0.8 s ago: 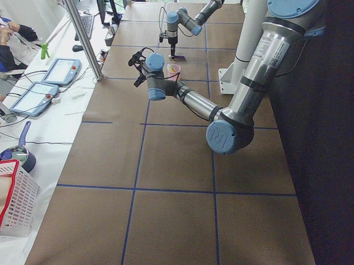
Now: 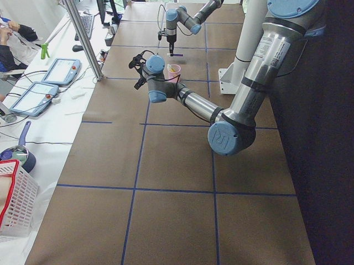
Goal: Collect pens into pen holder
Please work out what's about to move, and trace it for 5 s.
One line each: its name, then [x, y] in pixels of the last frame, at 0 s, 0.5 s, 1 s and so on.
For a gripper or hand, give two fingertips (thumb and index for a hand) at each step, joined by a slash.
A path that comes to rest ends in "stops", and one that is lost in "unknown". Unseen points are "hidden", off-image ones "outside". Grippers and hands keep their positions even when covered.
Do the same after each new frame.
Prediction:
purple pen: [176, 55] [172, 46] [169, 43] [172, 49] [173, 56] [174, 60] [175, 63] [175, 69] [175, 74] stops
hand on the left: [10, 34]/[12, 31] [10, 34]/[12, 31] [10, 34]/[12, 31] [10, 34]/[13, 31] [10, 34]/[13, 31] [9, 34]/[12, 30] [8, 33]/[11, 29] [7, 31]/[8, 28] [6, 30]/[6, 26] stops
hand on the right: [9, 25]/[8, 22] [9, 25]/[8, 22] [9, 25]/[8, 22] [9, 25]/[8, 22] [9, 25]/[8, 22] [10, 24]/[8, 21] [11, 24]/[9, 20] [11, 22]/[10, 17] [10, 21]/[11, 15] stops
robot's left gripper: [138, 87]/[148, 76] [139, 92]/[148, 81] [134, 106]/[144, 95] [133, 114]/[143, 103] [135, 119]/[144, 108] [135, 122]/[144, 111] [135, 123]/[144, 111] [135, 124]/[144, 112] [134, 125]/[143, 112] [125, 137]/[134, 124] [124, 165]/[131, 148]
robot's right gripper: [172, 57]/[172, 56] [166, 47]/[166, 46] [161, 40]/[160, 39] [167, 46]/[167, 45] [168, 54]/[168, 53] [170, 59]/[170, 58] [171, 62]/[171, 60] [174, 64]/[170, 58] [174, 58]/[169, 52] [162, 43]/[159, 37] [162, 22]/[160, 17]

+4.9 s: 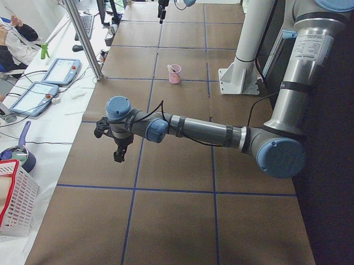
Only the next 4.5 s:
hand on the right: [12, 22]/[13, 15] [11, 21]/[11, 14] [9, 19]/[10, 13] [8, 21]/[7, 15] [6, 21]/[5, 16] [5, 20]/[2, 15] [4, 19]/[0, 14] stops
robot's left gripper: [122, 158]/[130, 142] [140, 191]/[144, 171] [156, 202]/[158, 181] [162, 203]/[163, 182] [162, 204]/[163, 183] [160, 201]/[162, 181] stops
robot's right gripper: [161, 26]/[159, 20] [168, 12]/[166, 7] [175, 7]/[173, 3] [176, 0]/outside outside stops

